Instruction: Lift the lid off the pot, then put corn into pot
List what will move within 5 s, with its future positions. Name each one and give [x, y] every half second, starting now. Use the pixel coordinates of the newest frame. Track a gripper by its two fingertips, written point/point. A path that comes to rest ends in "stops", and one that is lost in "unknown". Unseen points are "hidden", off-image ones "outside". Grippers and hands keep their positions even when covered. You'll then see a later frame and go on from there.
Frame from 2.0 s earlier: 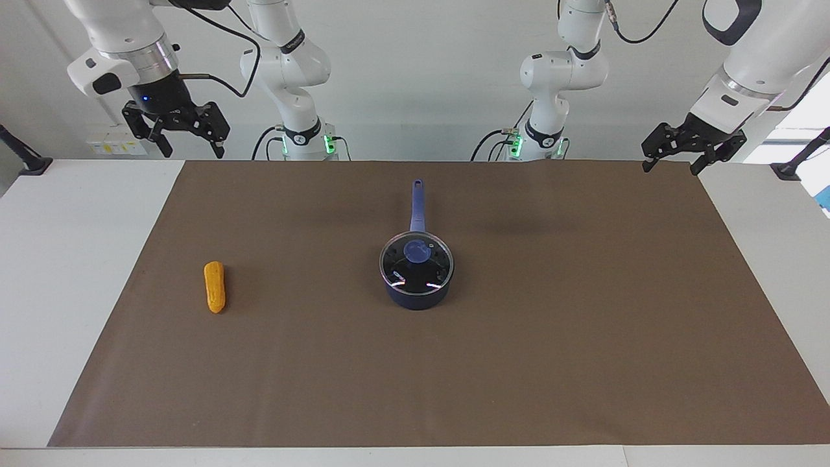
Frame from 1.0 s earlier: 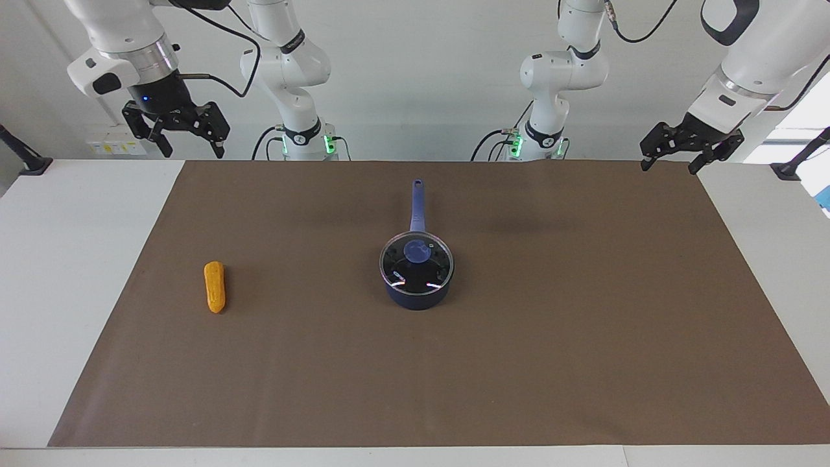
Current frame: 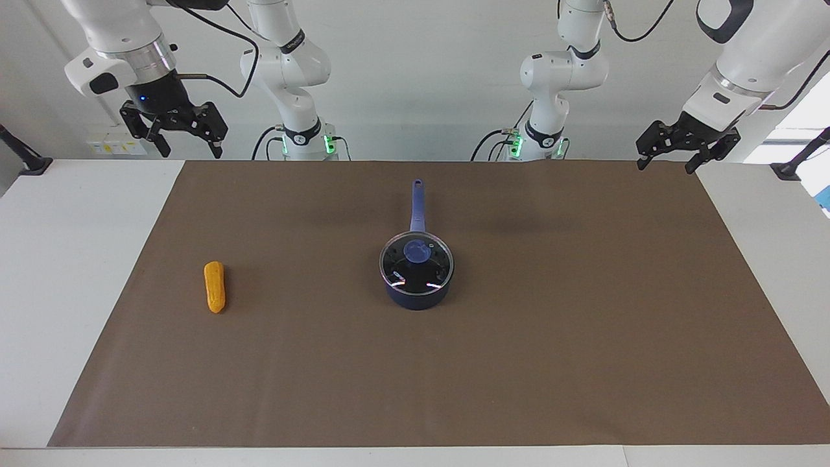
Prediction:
yellow corn cob: [215, 287] [215, 287] [215, 287] [215, 287] [215, 287] [215, 287] [214, 287] [210, 289] [199, 294] [187, 296] [184, 296]
robot's left gripper: [645, 165]/[690, 168] [642, 163]/[688, 166] [600, 162]/[646, 166] [553, 169]/[598, 173] [512, 188]/[556, 189] [477, 209]/[518, 207] [434, 237]/[474, 232] [409, 249]/[448, 243] [401, 259]/[438, 251] stops
robot's right gripper: [168, 153]/[216, 154] [162, 157]/[211, 158] [183, 212]/[227, 214] [181, 277]/[223, 275] [195, 291]/[233, 284] [198, 288]/[235, 281] [207, 288]/[227, 285] [204, 288]/[220, 286] [193, 292]/[208, 293] [181, 295]/[198, 295] [180, 293]/[197, 294]

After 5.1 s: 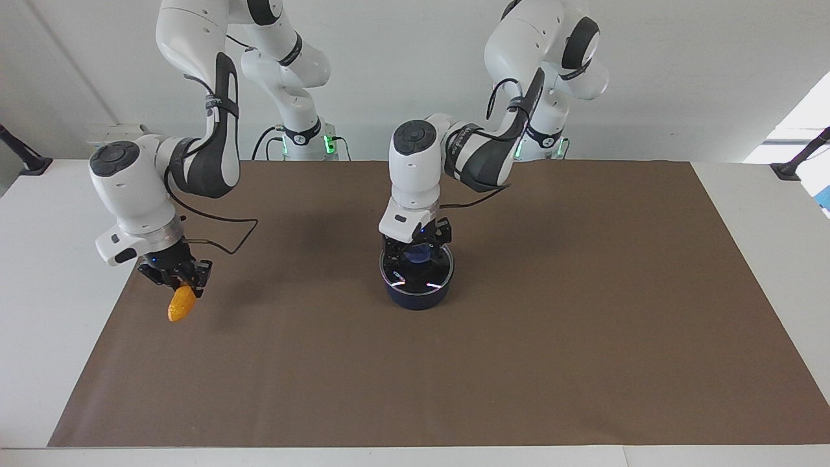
yellow corn cob: [184, 296] [184, 296] [184, 296] [184, 296] [184, 296] [189, 294] [188, 284] [254, 273] [306, 265] [368, 258] [414, 263]
glass lid with blue knob: [416, 262] [417, 262] [418, 262] [418, 262] [418, 261] [418, 261] [423, 256] [444, 253] [498, 259] [561, 263] [604, 261]
robot's left gripper: [400, 263]/[435, 254] [399, 264]/[432, 257] [401, 260]/[434, 256] [402, 259]/[434, 255] [402, 258]/[432, 255] [405, 258]/[430, 255] [410, 249]/[436, 246] [429, 244]/[456, 242] [484, 247]/[513, 246] [555, 257]/[584, 258] [601, 254]/[629, 258]
robot's right gripper: [180, 293]/[197, 294] [181, 293]/[198, 294] [181, 293]/[198, 294] [181, 293]/[198, 294] [181, 293]/[198, 294] [185, 293]/[201, 293] [185, 280]/[202, 281] [249, 271]/[267, 266] [294, 264]/[311, 262] [365, 255]/[382, 254] [405, 261]/[421, 259]

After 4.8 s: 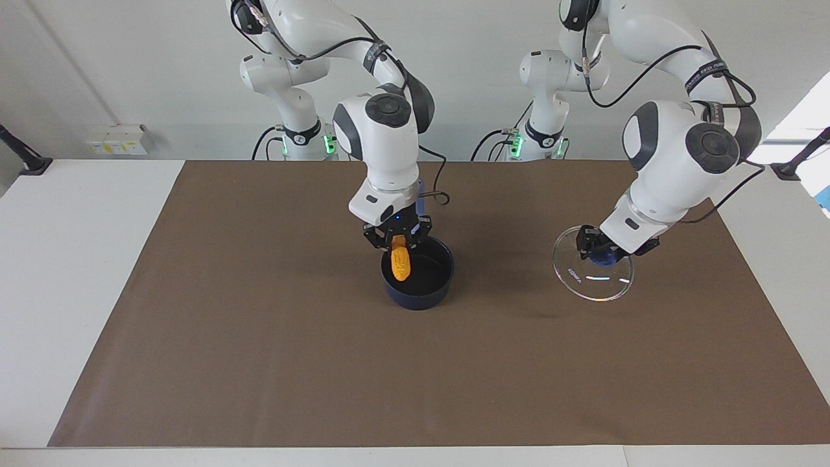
yellow corn cob: [401, 257] [421, 267] stops
robot's left gripper: [587, 256]/[615, 258] [603, 253]/[630, 257] [602, 257]/[628, 262] [600, 262]/[624, 267] [602, 259]/[637, 266] [614, 258]/[652, 264] [631, 248]/[672, 251] [643, 235]/[686, 237] [658, 212]/[702, 212] [663, 202]/[708, 202] [664, 189]/[710, 190]
robot's right gripper: [392, 256]/[408, 255] [414, 269]/[430, 266] [411, 270]/[425, 268] [409, 269]/[424, 267] [410, 270]/[425, 268] [409, 270]/[423, 268] [402, 271]/[434, 265] [385, 268]/[423, 260] [319, 258]/[364, 251] [263, 220]/[311, 218] [222, 189]/[270, 188]

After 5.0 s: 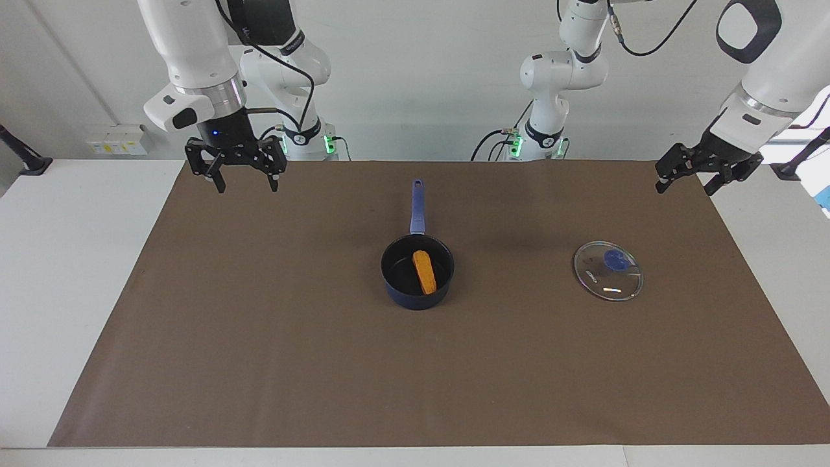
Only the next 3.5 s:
robot's right gripper: [223, 189]/[271, 188] [169, 183]/[218, 181] [162, 174]/[210, 173] stops

